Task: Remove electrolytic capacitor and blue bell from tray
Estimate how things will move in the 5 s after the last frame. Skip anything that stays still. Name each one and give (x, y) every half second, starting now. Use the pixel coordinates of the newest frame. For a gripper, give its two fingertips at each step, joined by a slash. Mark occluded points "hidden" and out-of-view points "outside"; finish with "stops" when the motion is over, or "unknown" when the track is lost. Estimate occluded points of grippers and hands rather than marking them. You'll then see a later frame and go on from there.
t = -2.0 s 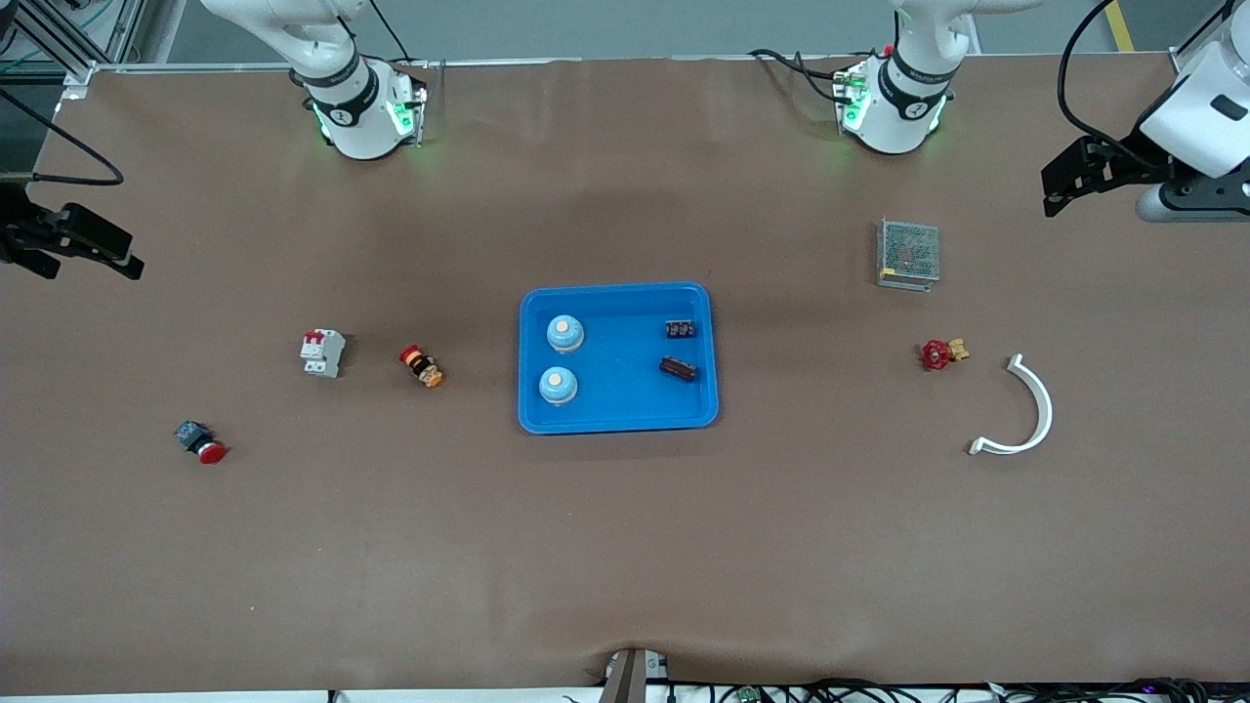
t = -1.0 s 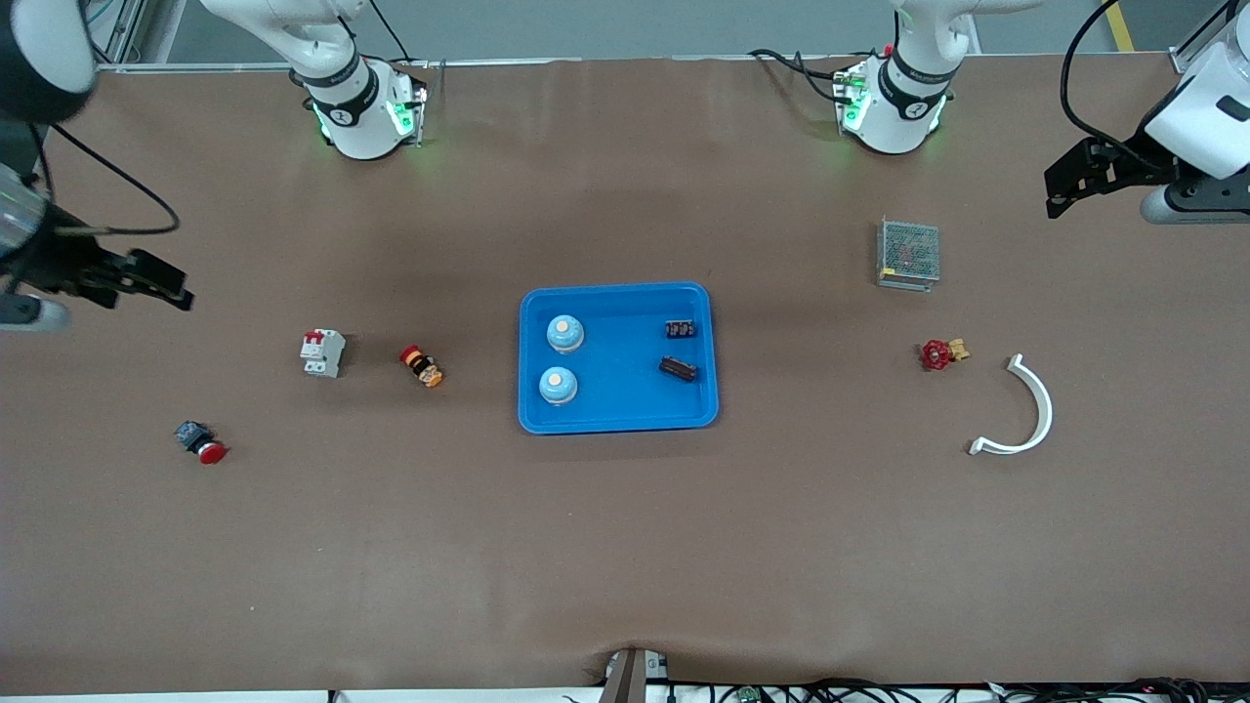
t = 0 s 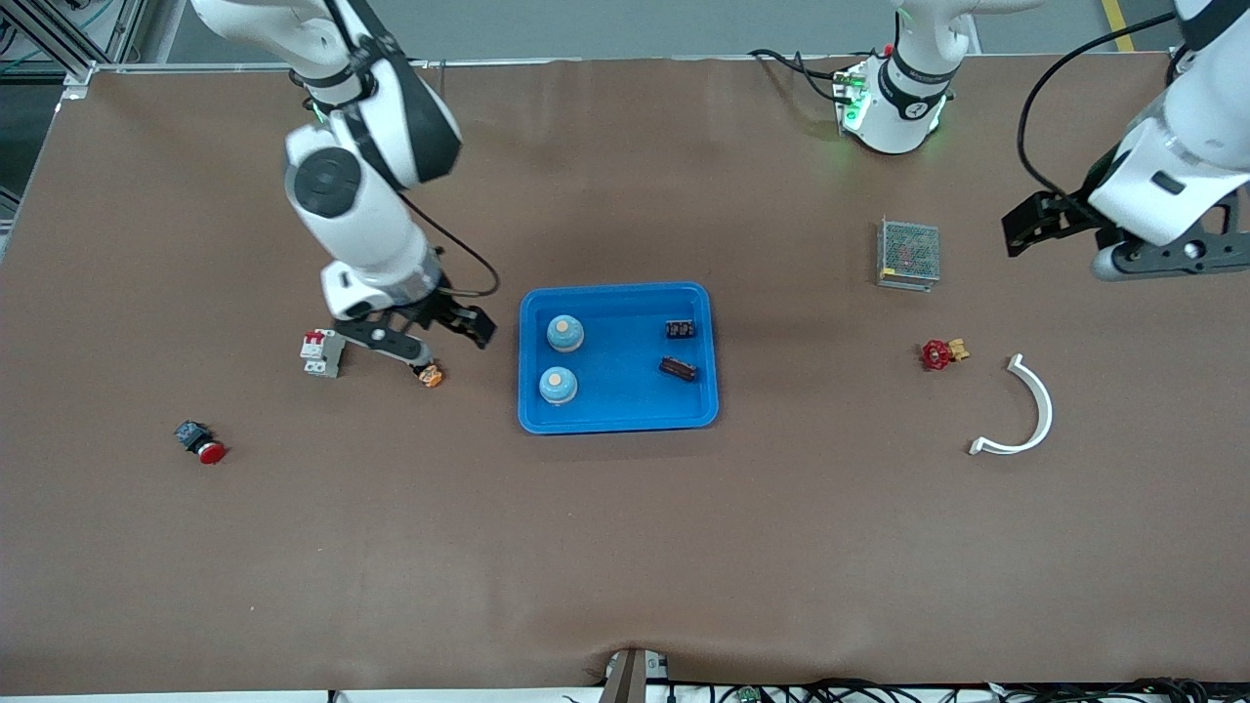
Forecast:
blue bell: (564, 332) (564, 332) (564, 332) (565, 332) (567, 334) (535, 344) (475, 367) (396, 398) (346, 421) stops
robot's left gripper: (1011, 251)/(1093, 244) (918, 295)/(985, 272) (836, 326)/(887, 291) (745, 353)/(780, 310) (695, 372)/(721, 333) (679, 379)/(698, 347) (674, 375)/(690, 347) (670, 375)/(682, 354) (670, 376)/(678, 362) (676, 391)/(684, 377) (728, 381)/(738, 366)
robot's right gripper: (431, 325)/(483, 343) (484, 341)/(530, 359) (530, 324)/(576, 340) (542, 326)/(586, 343) (556, 326)/(586, 337) (544, 325)/(575, 337) (400, 374)/(435, 376) (328, 405)/(362, 400) (330, 422)/(363, 415) stops

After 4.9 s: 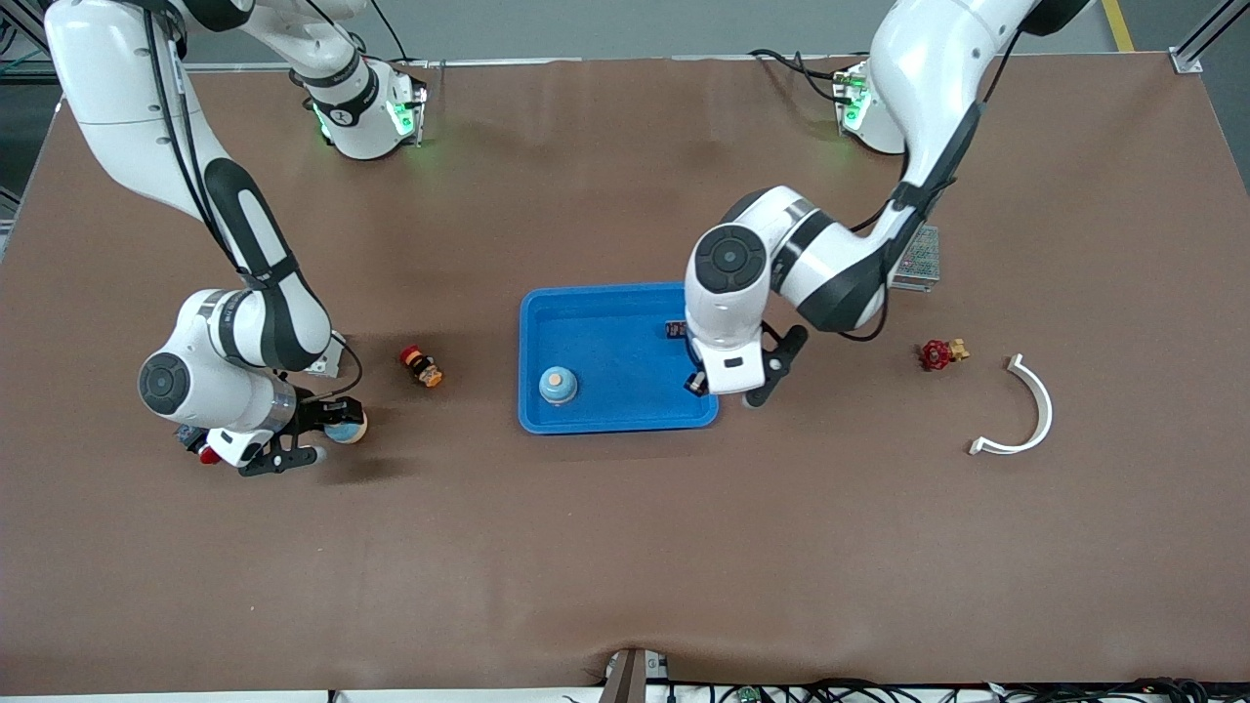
blue bell: (344, 426) (352, 426) (354, 426) (365, 424) (370, 424) stops
robot's left gripper: (709, 383)/(719, 368) (770, 374)/(782, 360) (858, 351)/(873, 338) (893, 343)/(906, 331) (895, 334)/(908, 323) (885, 332)/(897, 322) (892, 334)/(904, 323) (884, 354)/(914, 324) (867, 373)/(900, 336) (818, 377)/(840, 330) (748, 373)/(758, 323)
robot's right gripper: (327, 425)/(359, 418) (334, 425)/(365, 419) (333, 425)/(368, 418) (353, 411)/(397, 412) (423, 393)/(469, 401) (447, 386)/(492, 400) (533, 356)/(579, 368) (525, 361)/(571, 375) (536, 367)/(581, 382) stops

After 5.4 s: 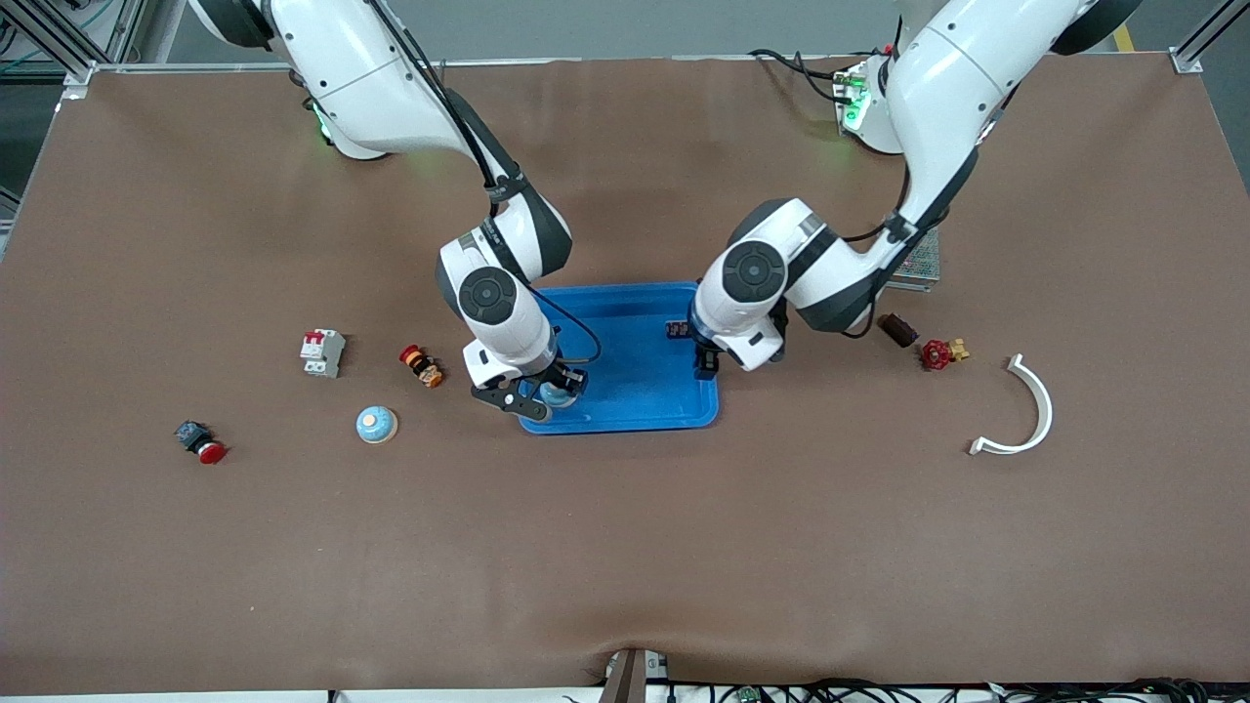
blue bell: (557, 389) (473, 410) (380, 431) (281, 444) (266, 434) (268, 425) stops
black electrolytic capacitor: (680, 328) (680, 328) (680, 328) hidden hidden hidden hidden hidden (968, 390) (965, 396) (961, 402)
robot's left gripper: (699, 365)/(702, 314) (687, 356)/(687, 311) (679, 344)/(679, 304) (677, 342)/(677, 313) (675, 352)/(676, 335) (720, 365)/(726, 346) (804, 382)/(814, 364) (912, 398)/(924, 382) (967, 393)/(982, 379) (961, 404)/(975, 391) (953, 413)/(969, 398)
robot's right gripper: (543, 380)/(573, 390) (497, 389)/(530, 399) (352, 434)/(389, 431) (257, 448)/(290, 437) (245, 437)/(276, 424) (249, 428)/(279, 415) (249, 426)/(285, 412) (241, 421)/(288, 404) (229, 434)/(282, 418) (181, 423)/(239, 409) (66, 397)/(144, 386)

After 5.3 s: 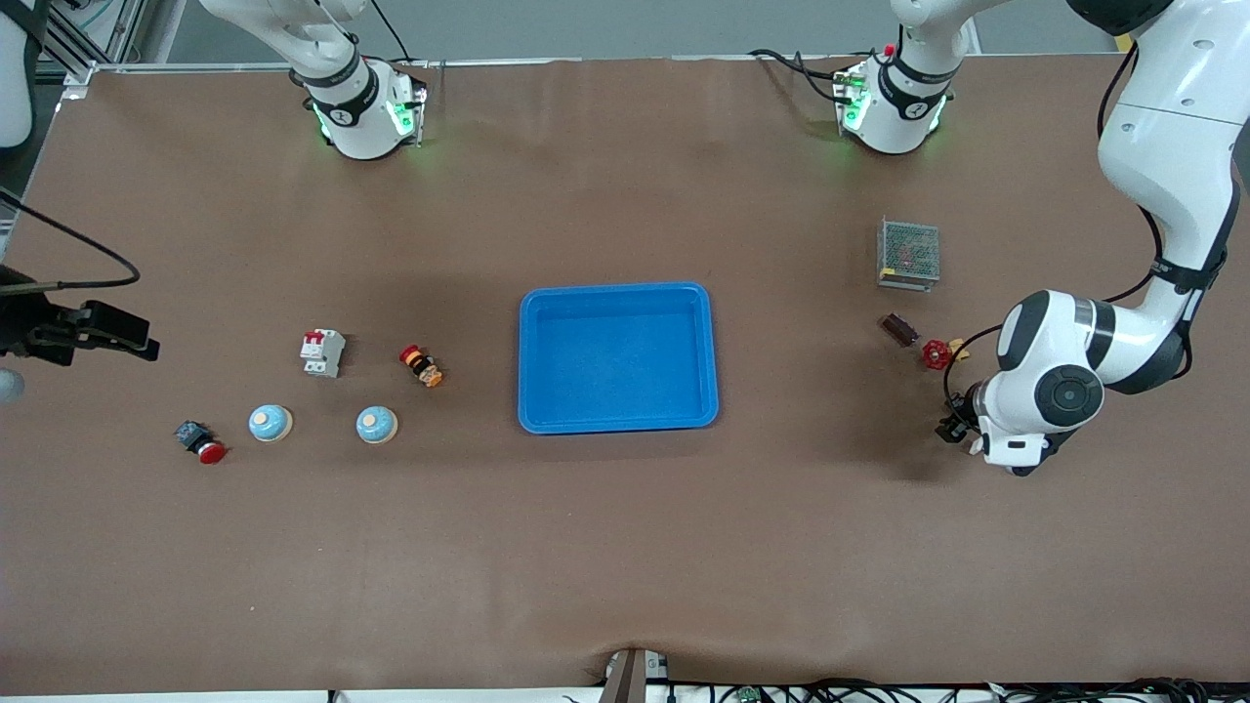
robot's left gripper: (949, 423)/(980, 393) (948, 440)/(986, 404) (976, 445)/(1028, 418) (988, 448)/(1046, 422) (1005, 443)/(1073, 420) (1018, 401)/(1091, 381) (1059, 325)/(1140, 310) (1061, 258)/(1145, 246) (1056, 244)/(1142, 235) stops
robot's right gripper: (75, 358)/(153, 353) (99, 299)/(176, 299) (102, 271)/(178, 271) (101, 262)/(177, 263) (99, 257)/(175, 258) (99, 253)/(176, 251) (87, 250)/(165, 248) (79, 255)/(158, 254) stops

